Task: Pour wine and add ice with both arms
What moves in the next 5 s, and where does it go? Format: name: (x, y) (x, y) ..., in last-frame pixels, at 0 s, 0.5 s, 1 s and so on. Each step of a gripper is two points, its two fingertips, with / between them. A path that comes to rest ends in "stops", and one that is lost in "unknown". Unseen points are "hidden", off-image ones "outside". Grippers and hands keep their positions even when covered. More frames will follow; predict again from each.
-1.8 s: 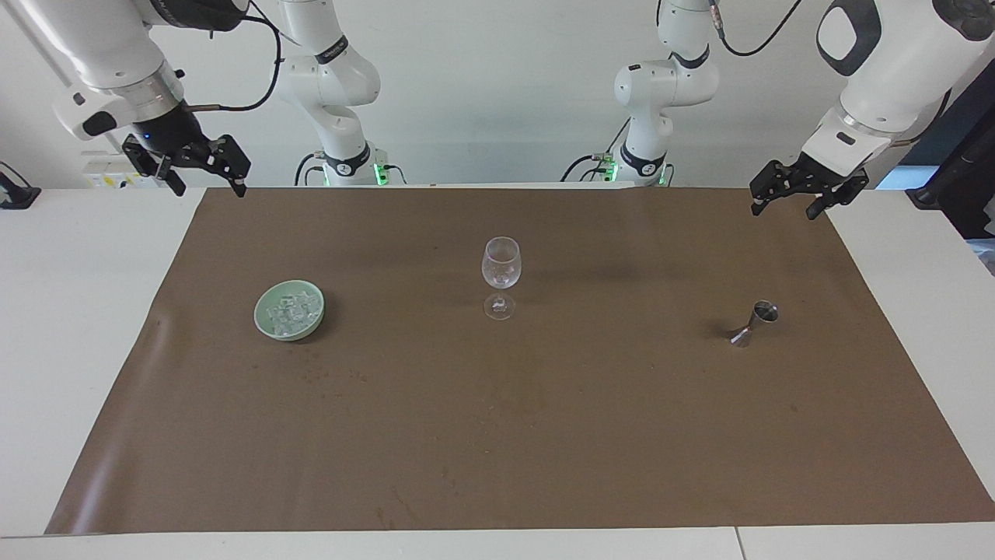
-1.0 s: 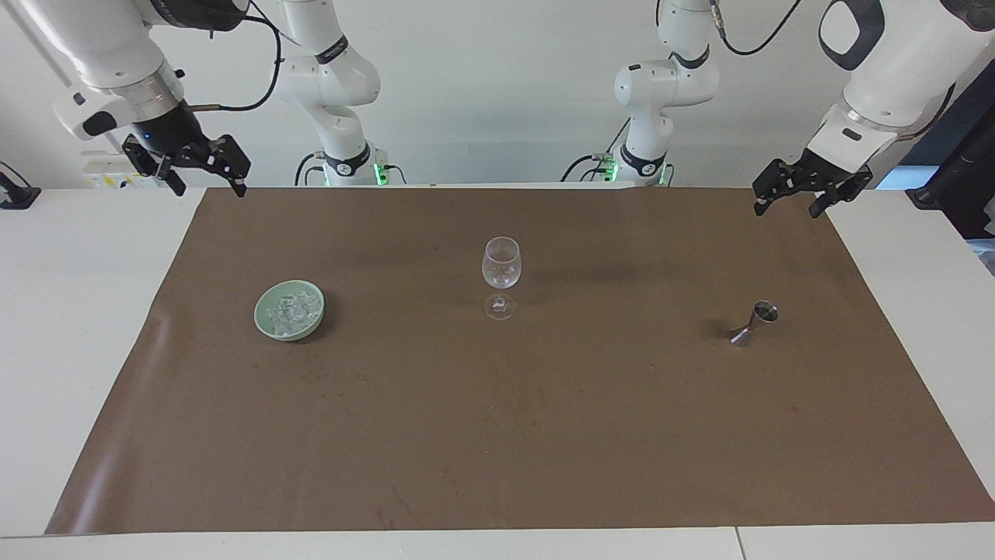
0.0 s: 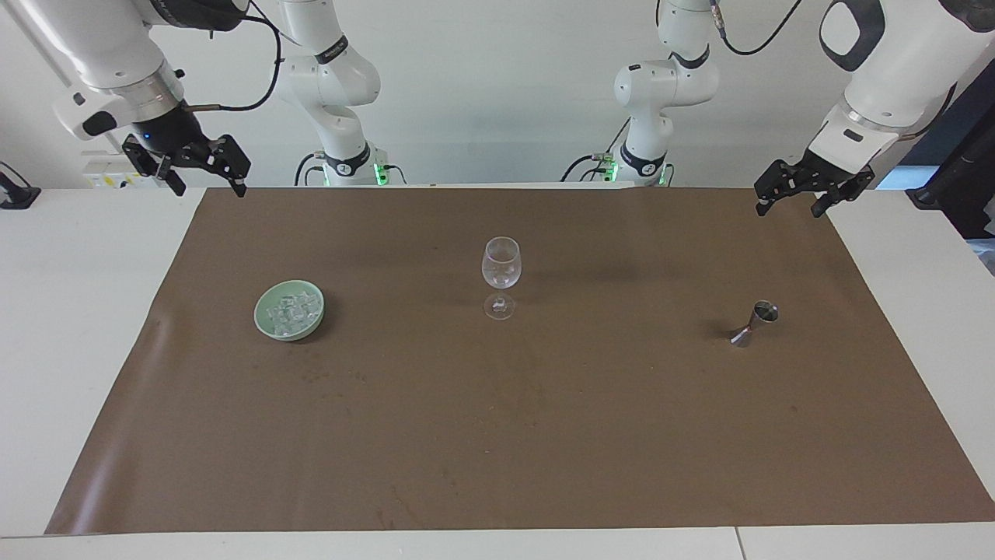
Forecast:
robot's left gripper: (763, 211)/(815, 212) (764, 212)/(816, 212) (765, 212)/(816, 212) (763, 212)/(815, 212) (766, 229)/(817, 229) (787, 280)/(819, 263) (802, 315)/(804, 278) (827, 350)/(812, 309) (813, 354)/(792, 314) (784, 345)/(760, 308) (774, 341)/(744, 308)

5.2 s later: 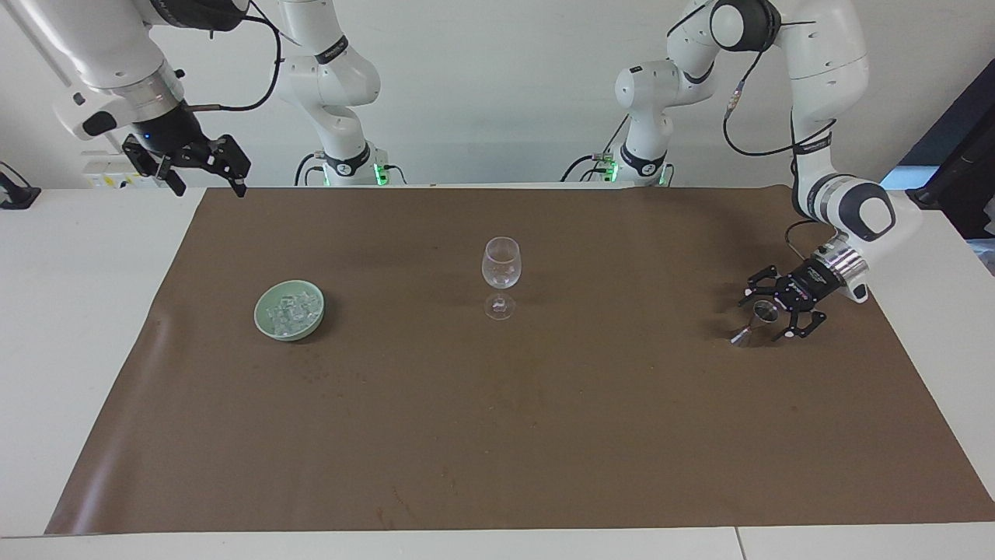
metal jigger: (754, 324) (754, 324) (754, 324) (754, 324) (763, 322) (740, 290) (677, 255) (602, 238) (564, 241) (543, 247) (543, 248)
robot's left gripper: (773, 340)/(742, 308) (772, 342)/(739, 311) (771, 345)/(737, 314) (759, 343)/(742, 328) (762, 336)/(754, 329) (738, 305)/(729, 297) (675, 269)/(669, 261) (594, 250)/(590, 241) (562, 254)/(559, 246) (542, 261)/(540, 253) (542, 261)/(542, 253)

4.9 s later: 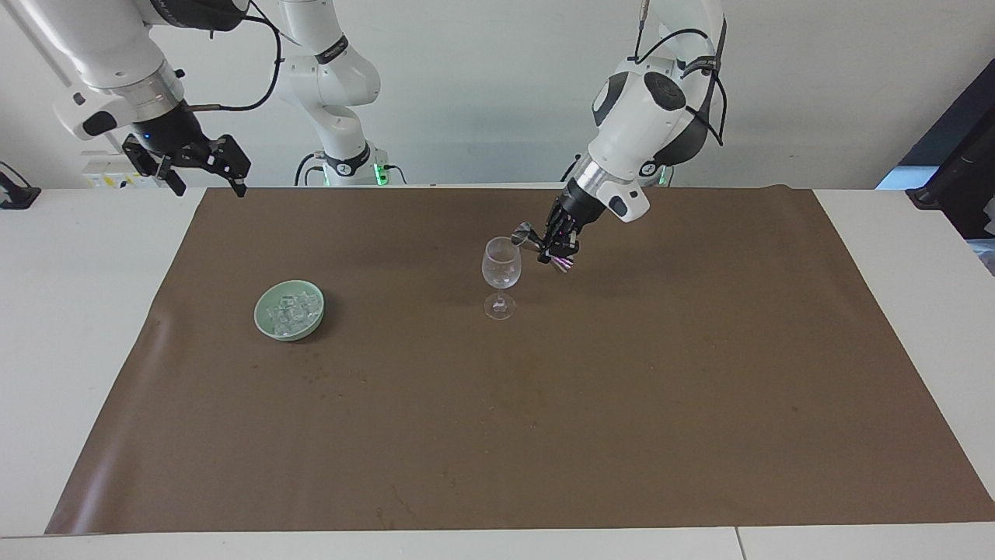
metal jigger: (543, 247) (543, 249) (545, 251) (542, 253) (536, 252) (533, 247) (536, 249) (555, 260) (634, 289) (693, 311) (734, 325)
robot's left gripper: (543, 261)/(542, 253) (542, 261)/(542, 254) (545, 261)/(546, 254) (542, 264)/(544, 258) (537, 263)/(540, 258) (534, 260)/(538, 254) (535, 260)/(537, 254) (551, 270)/(551, 262) (637, 304)/(632, 295) (714, 335)/(707, 326) (735, 341)/(727, 332)
robot's right gripper: (183, 191)/(240, 192) (183, 191)/(240, 192) (183, 191)/(240, 192) (183, 191)/(240, 192) (183, 191)/(240, 192) (183, 191)/(240, 192) (183, 191)/(240, 192) (194, 204)/(251, 204) (231, 256)/(284, 248) (255, 299)/(303, 284) (272, 310)/(307, 299)

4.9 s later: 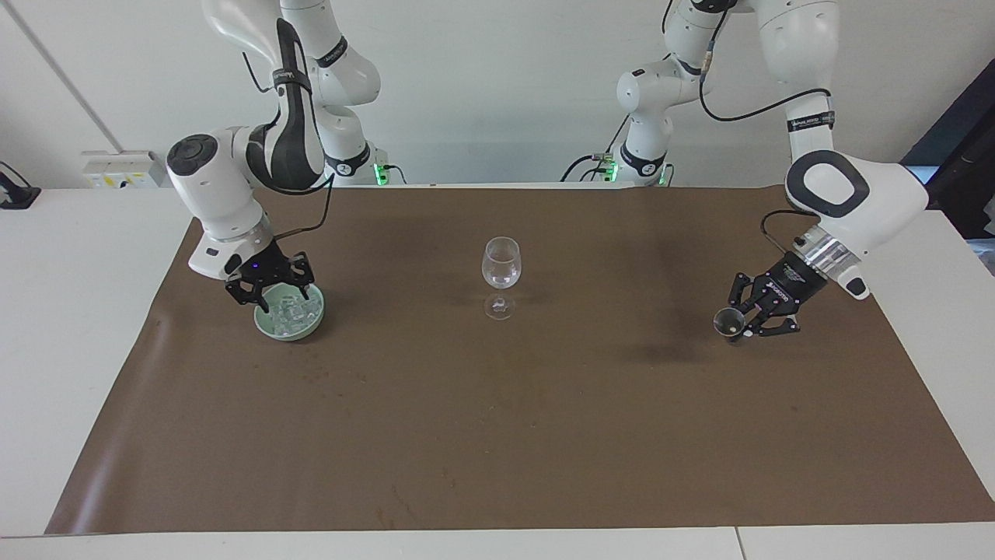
clear ice cube: (294, 313) (294, 313) (294, 313) (294, 313) (294, 313) (294, 313) (294, 313) (289, 303) (320, 271) (425, 227) (485, 228)
robot's left gripper: (733, 340)/(725, 332) (745, 344)/(737, 335) (747, 345)/(740, 337) (737, 342)/(730, 334) (736, 337)/(729, 330) (752, 341)/(723, 314) (765, 332)/(736, 302) (783, 326)/(771, 296) (778, 307)/(788, 279) (754, 281)/(784, 265) (723, 254)/(767, 248)
robot's right gripper: (268, 310)/(306, 298) (277, 310)/(308, 300) (280, 317)/(308, 309) (282, 318)/(307, 310) (284, 317)/(306, 310) (285, 316)/(304, 310) (288, 315)/(302, 311) (286, 314)/(298, 311) (299, 271)/(313, 267) (421, 228)/(434, 226) (493, 227)/(506, 226)

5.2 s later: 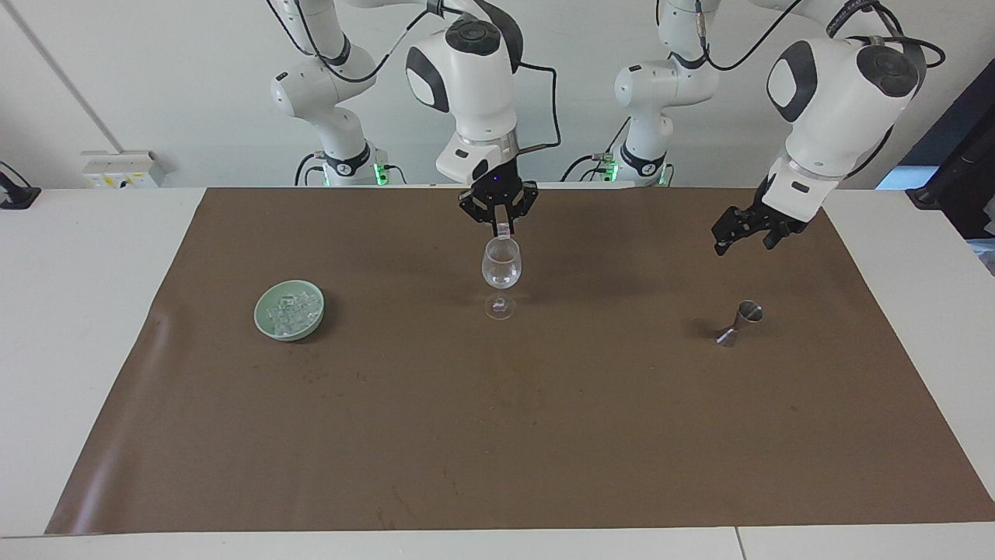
clear ice cube: (504, 230) (505, 240) (504, 246) (502, 269) stops
robot's left gripper: (722, 251)/(767, 245) (728, 243)/(774, 239) (725, 236)/(771, 233) (731, 234)/(779, 232) stops
robot's right gripper: (497, 234)/(510, 232) (500, 244)/(513, 242) (498, 251)/(511, 249) (491, 246)/(513, 243) (453, 229)/(493, 226) (324, 221)/(379, 220) (228, 210)/(284, 209) (195, 190)/(251, 188) (188, 189)/(245, 189) stops

